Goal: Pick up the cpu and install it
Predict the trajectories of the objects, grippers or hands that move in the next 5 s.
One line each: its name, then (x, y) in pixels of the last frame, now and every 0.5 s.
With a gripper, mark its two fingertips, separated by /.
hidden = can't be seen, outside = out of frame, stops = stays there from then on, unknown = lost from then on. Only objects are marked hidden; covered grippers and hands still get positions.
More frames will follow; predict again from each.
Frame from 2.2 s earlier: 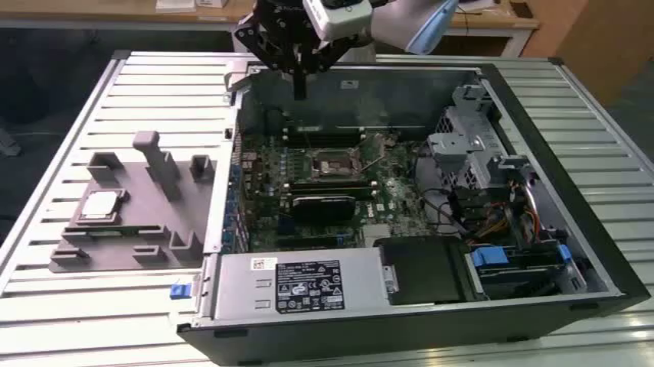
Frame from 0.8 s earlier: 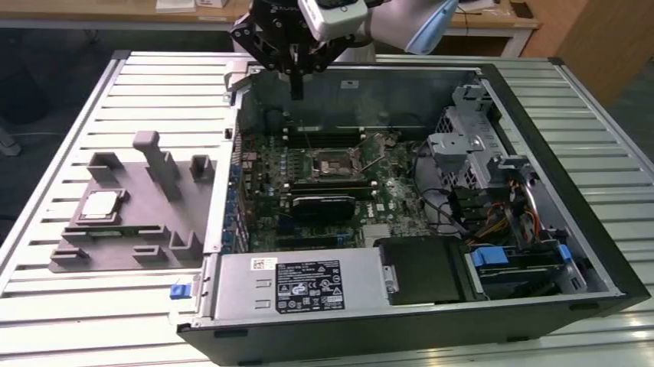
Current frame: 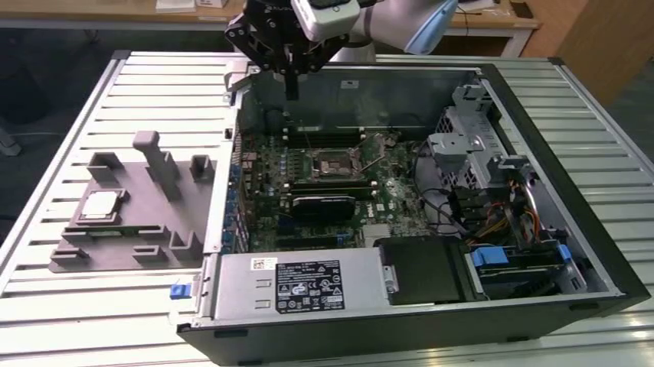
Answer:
gripper: (295, 101)/(294, 101) (291, 102)/(291, 102) (287, 102)/(286, 102) (282, 102)/(282, 102) (278, 103)/(277, 103) (274, 103)/(274, 103) (270, 104)/(269, 104) (265, 104)/(265, 104) (261, 104)/(260, 104) (255, 105)/(254, 105) (249, 105)/(248, 105)

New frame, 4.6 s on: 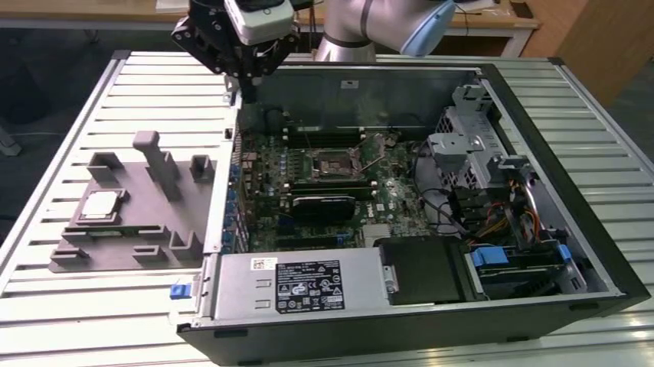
gripper: (254, 105)/(253, 105) (247, 105)/(247, 105) (241, 105)/(241, 105) (235, 106)/(234, 106) (228, 106)/(227, 106) (221, 106)/(220, 106) (215, 107)/(214, 107) (210, 107)/(209, 107) (205, 108)/(205, 108) (201, 111)/(200, 111) (196, 113)/(196, 113)

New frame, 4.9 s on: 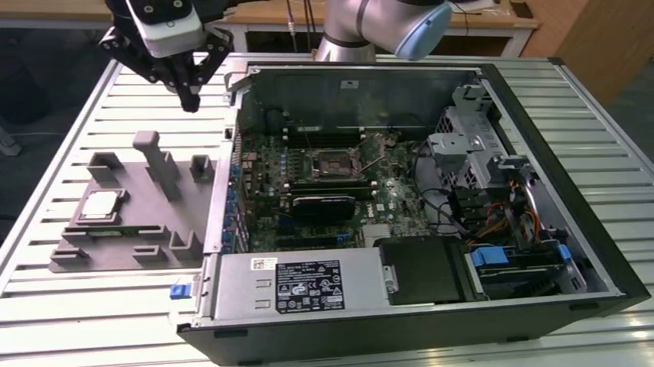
gripper: (197, 113)/(197, 113) (193, 115)/(193, 115) (189, 117)/(188, 117) (185, 119)/(184, 119) (181, 121)/(181, 121) (178, 122)/(177, 122) (174, 124)/(174, 124) (170, 126)/(169, 126) (165, 129)/(164, 129) (160, 131)/(159, 131) (154, 133)/(154, 133)

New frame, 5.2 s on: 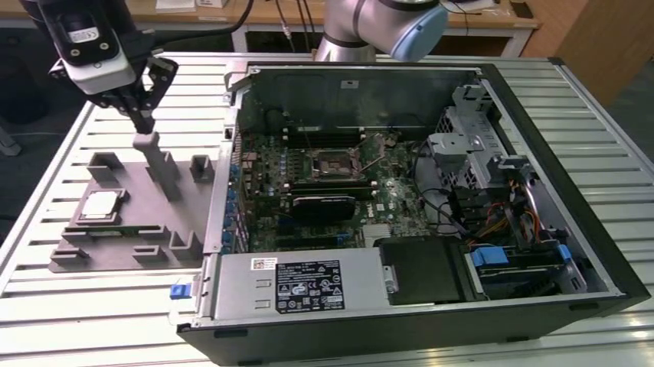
gripper: (152, 133)/(152, 133) (146, 135)/(146, 135) (141, 137)/(140, 137) (136, 139)/(135, 139) (130, 140)/(130, 140) (125, 142)/(124, 142) (119, 144)/(119, 144) (114, 146)/(114, 146) (110, 149)/(110, 149) (106, 153)/(106, 153) (102, 157)/(102, 157)

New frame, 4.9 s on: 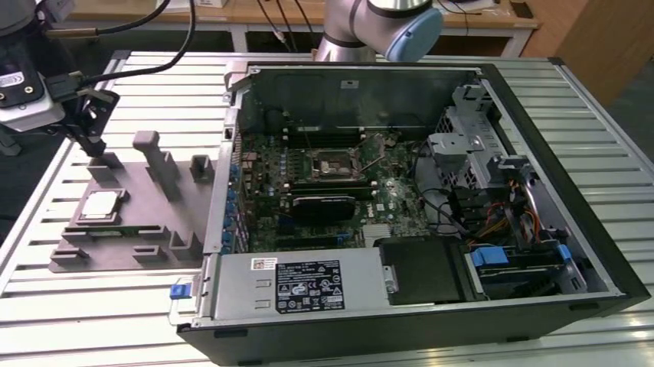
gripper: (103, 156)/(103, 156) (102, 157)/(101, 157) (102, 158)/(102, 158) (103, 159)/(103, 159) (104, 162)/(104, 162) (105, 165)/(104, 165) (103, 169)/(103, 169) (103, 171)/(102, 171) (102, 174)/(102, 174) stops

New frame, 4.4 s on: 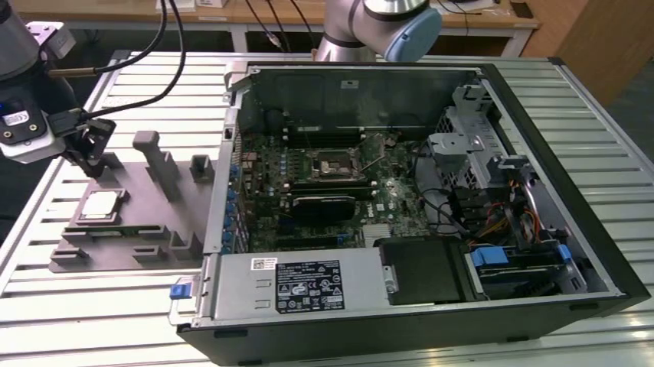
gripper: (102, 176)/(101, 176) (102, 178)/(101, 178) (101, 181)/(101, 181) (101, 183)/(101, 183) (101, 187)/(100, 187) (100, 191)/(100, 191) (100, 194)/(100, 194) (101, 197)/(100, 197) (102, 201)/(102, 200) stops

